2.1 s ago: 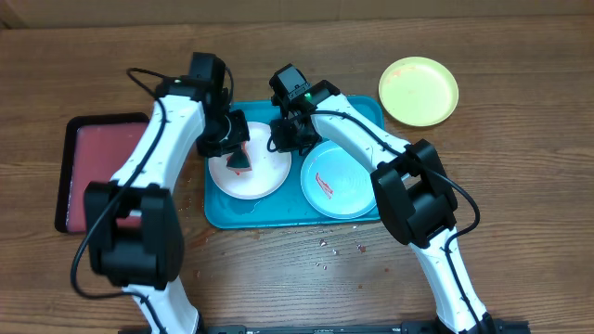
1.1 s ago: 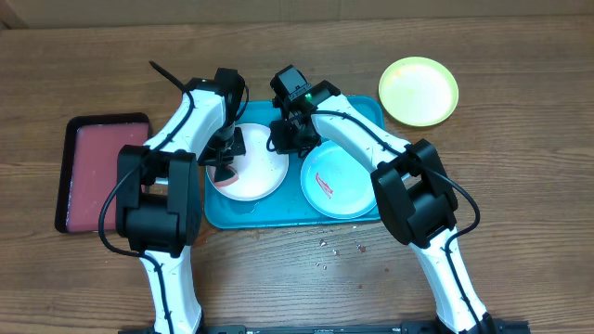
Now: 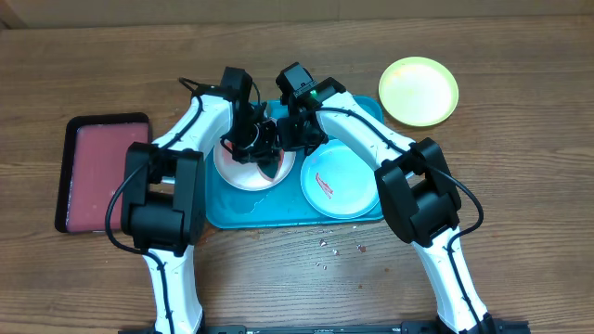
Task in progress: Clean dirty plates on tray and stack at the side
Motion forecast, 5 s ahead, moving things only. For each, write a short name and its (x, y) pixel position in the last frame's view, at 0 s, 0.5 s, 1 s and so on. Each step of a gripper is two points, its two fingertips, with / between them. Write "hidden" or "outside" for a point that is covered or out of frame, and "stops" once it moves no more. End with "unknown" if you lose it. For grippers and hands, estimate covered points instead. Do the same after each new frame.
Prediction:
green and pink sponge: (268, 164) (221, 156) (185, 161) (149, 165) (112, 170) (112, 169) (112, 168) (112, 167) stops
white plate: (254, 153) (251, 153) (260, 143) (268, 132) (277, 122) (334, 100) (391, 79) (423, 73) (418, 87) stops
robot's left gripper: (278, 160)/(278, 159) (219, 146)/(219, 146) (116, 151)/(117, 151) (109, 161)/(109, 161) (109, 161)/(109, 161) (109, 161)/(109, 160) (109, 159)/(109, 159) stops
robot's right gripper: (291, 147)/(293, 147) (290, 146)/(290, 146) (284, 128)/(284, 128) (291, 116)/(291, 116) (292, 103)/(292, 103) (324, 99)/(324, 99) (450, 80)/(451, 80) (450, 87)/(461, 94) (380, 116)/(407, 118) (362, 150)/(379, 144) (360, 155)/(366, 153)

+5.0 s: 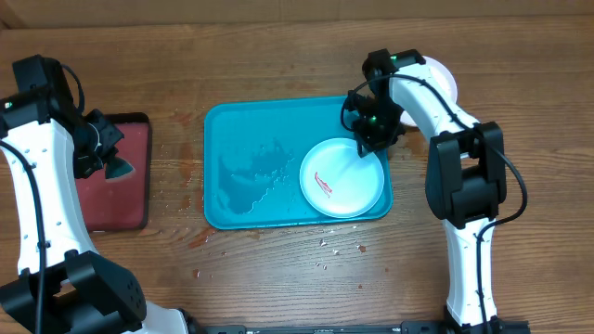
green and pink sponge: (114, 165) (148, 155) (223, 159) (262, 167) (265, 172) (260, 169) (265, 162) (227, 158) (186, 153) (140, 170) (111, 181)
light blue plate: (342, 178) (296, 164) (276, 170) (270, 172) (267, 171) stops
robot's left gripper: (111, 156)/(111, 156) (150, 140)/(151, 140) (229, 143)/(229, 143) (268, 154)/(268, 154) (271, 164)/(271, 164) (228, 164)/(228, 164) (269, 151)/(270, 151) (232, 160)/(232, 160) (183, 147)/(183, 147) (110, 162)/(111, 162) (101, 176)/(101, 176)
robot's right gripper: (361, 155)/(368, 153) (329, 159)/(330, 159) (306, 164)/(311, 163) (309, 164)/(311, 163) stops

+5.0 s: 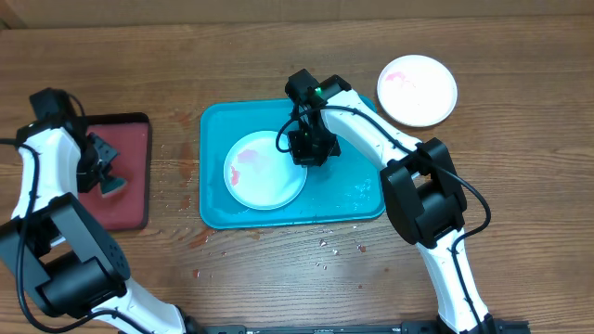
light blue plate: (265, 170) (266, 170) (273, 167) (291, 134) (293, 105) (304, 98) (351, 94) (398, 91) (417, 89) stops
robot's left gripper: (99, 176)/(100, 176) (105, 183)/(112, 175) (99, 174)/(107, 164) (72, 166)/(99, 125) stops
robot's right gripper: (307, 166)/(307, 166) (308, 167)/(308, 167) (314, 159)/(314, 159) (326, 118)/(327, 118) (312, 92)/(312, 92) (334, 79)/(334, 79) (455, 72)/(455, 72) (457, 83)/(466, 89) (452, 96)/(474, 109) (477, 95)/(531, 119) (470, 189)/(526, 211)

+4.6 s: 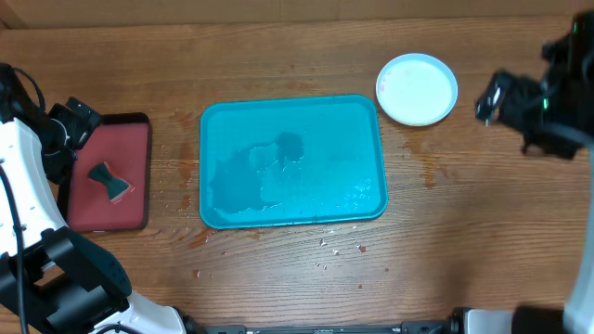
robot's left gripper: (72, 166)/(100, 125) (73, 166)/(100, 125) (73, 166)/(100, 125) (73, 166)/(100, 125) (73, 166)/(100, 125) (73, 166)/(100, 125) (73, 166)/(100, 125) (73, 166)/(100, 125) (73, 166)/(100, 125) (73, 166)/(100, 125) (42, 146)/(78, 100)
robot's right gripper: (476, 113)/(531, 136) (470, 191)/(527, 213) (467, 186)/(523, 208) (485, 162)/(543, 182) (462, 191)/(515, 199) (423, 194)/(469, 186) (423, 188)/(468, 181) (425, 188)/(470, 185) stops

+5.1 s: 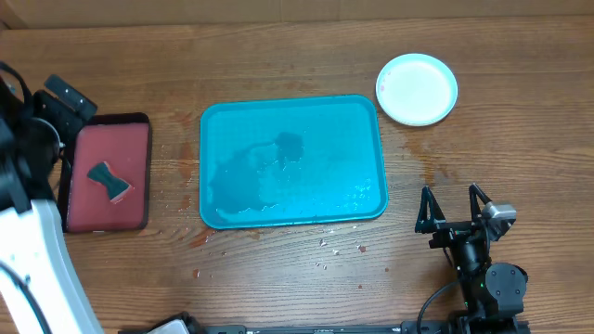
robot's left gripper: (36, 143)/(75, 97) (32, 175)/(79, 126) (76, 196)/(120, 155) (133, 200)/(175, 177) (137, 206)/(181, 188) (141, 197)/(188, 186) (146, 201)/(195, 193) (153, 199)/(203, 194) stops

